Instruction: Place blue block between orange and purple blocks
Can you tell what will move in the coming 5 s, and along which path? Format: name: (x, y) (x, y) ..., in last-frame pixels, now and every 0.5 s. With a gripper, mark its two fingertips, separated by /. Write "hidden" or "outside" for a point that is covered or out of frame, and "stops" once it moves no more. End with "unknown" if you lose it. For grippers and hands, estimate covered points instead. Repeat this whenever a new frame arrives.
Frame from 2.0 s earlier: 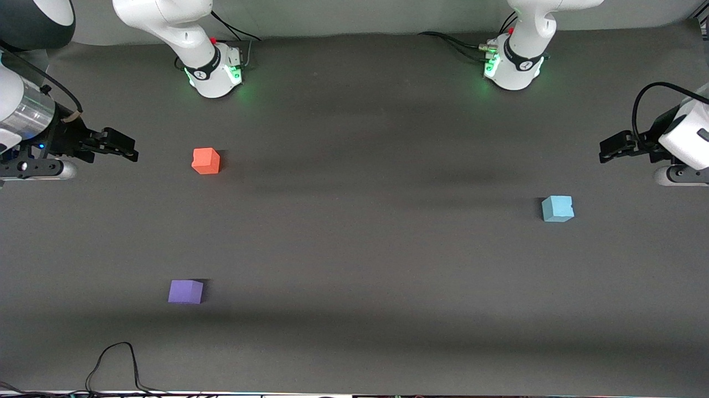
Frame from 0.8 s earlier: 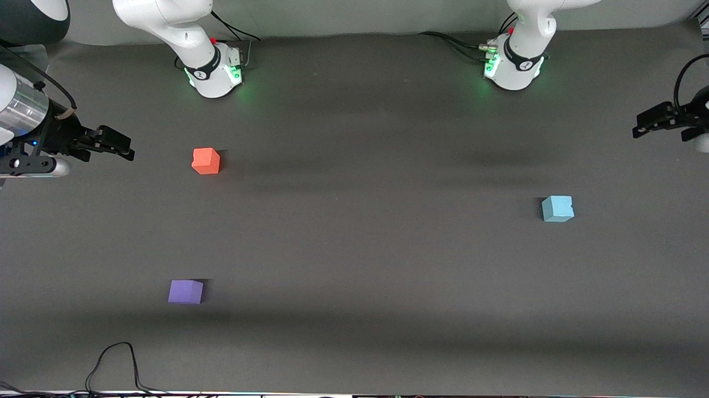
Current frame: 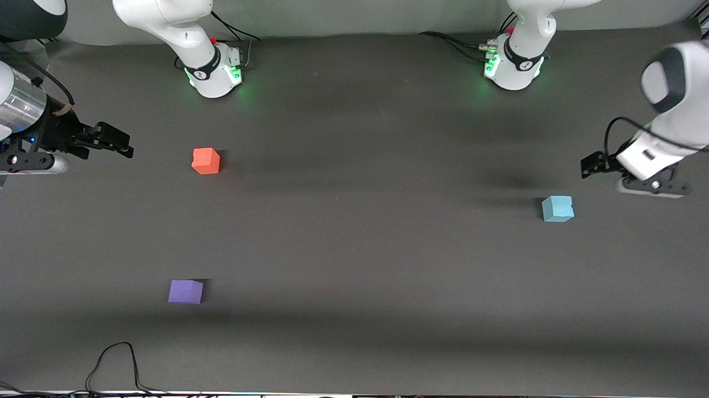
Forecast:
light blue block: (557, 208) (557, 208) (557, 208) (557, 208) hidden hidden hidden hidden hidden hidden (336, 188)
robot's left gripper: (585, 175)/(622, 178) (559, 202)/(591, 206) (545, 213)/(575, 217) (548, 214)/(566, 216) (578, 211)/(598, 213) (574, 194)/(598, 193) (408, 189)/(430, 184) (334, 185)/(352, 182) (328, 193)/(344, 191) (324, 199)/(352, 195) (391, 213)/(426, 206)
robot's right gripper: (89, 155)/(130, 154) (88, 151)/(129, 150) (81, 147)/(122, 147) (81, 147)/(122, 146) (81, 147)/(123, 146) (82, 147)/(123, 146) (84, 147)/(125, 146) (85, 147)/(126, 146) (92, 148)/(132, 147) (93, 149)/(132, 147) (109, 147)/(148, 143)

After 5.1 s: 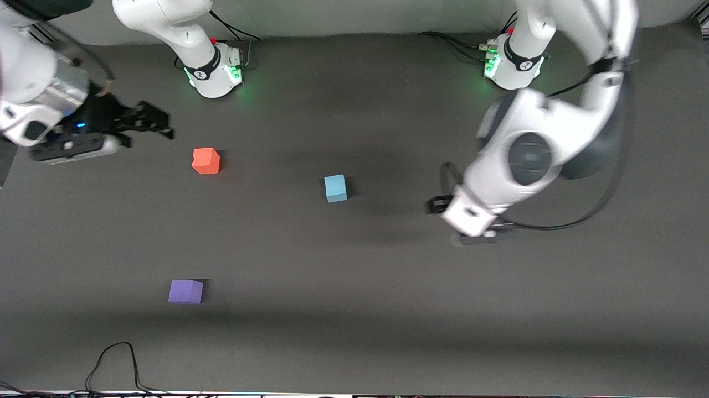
light blue block: (336, 188) (336, 188) (336, 188) (336, 188) (336, 188) (336, 188) (336, 188) (323, 183) (289, 170) (203, 170) (134, 176)
robot's left gripper: (433, 211)/(469, 205) (560, 192)/(601, 191) (584, 179)/(627, 178) (603, 163)/(648, 161) stops
robot's right gripper: (130, 143)/(169, 136) (244, 108)/(285, 99) (289, 123)/(329, 116) (317, 156)/(349, 150) (319, 174)/(348, 170) (320, 189)/(347, 185) (324, 194)/(341, 192) (324, 199)/(341, 197) (284, 175)/(306, 174) (208, 163)/(233, 161) (93, 178)/(117, 176)

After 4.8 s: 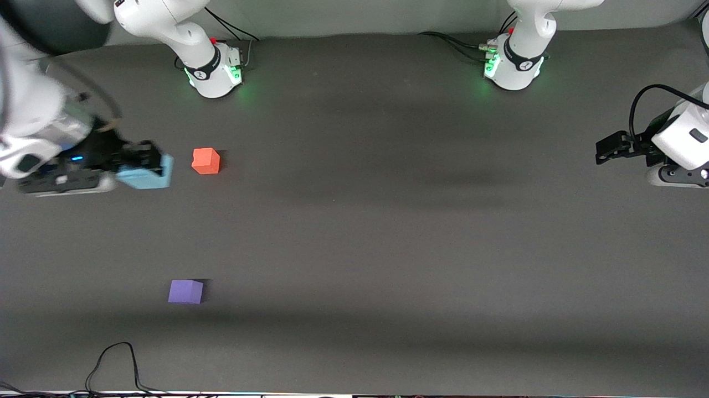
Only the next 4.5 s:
light blue block: (146, 171) (117, 183) (127, 206) (167, 224) (181, 223) (188, 224) (194, 224) stops
robot's right gripper: (138, 174)/(163, 172) (79, 177)/(102, 176) (129, 211)/(148, 208) (164, 228)/(180, 225) (178, 227)/(193, 224) (187, 229)/(202, 227) (179, 231)/(205, 228) (164, 240)/(194, 233) (108, 215)/(145, 205) (78, 185)/(118, 176)

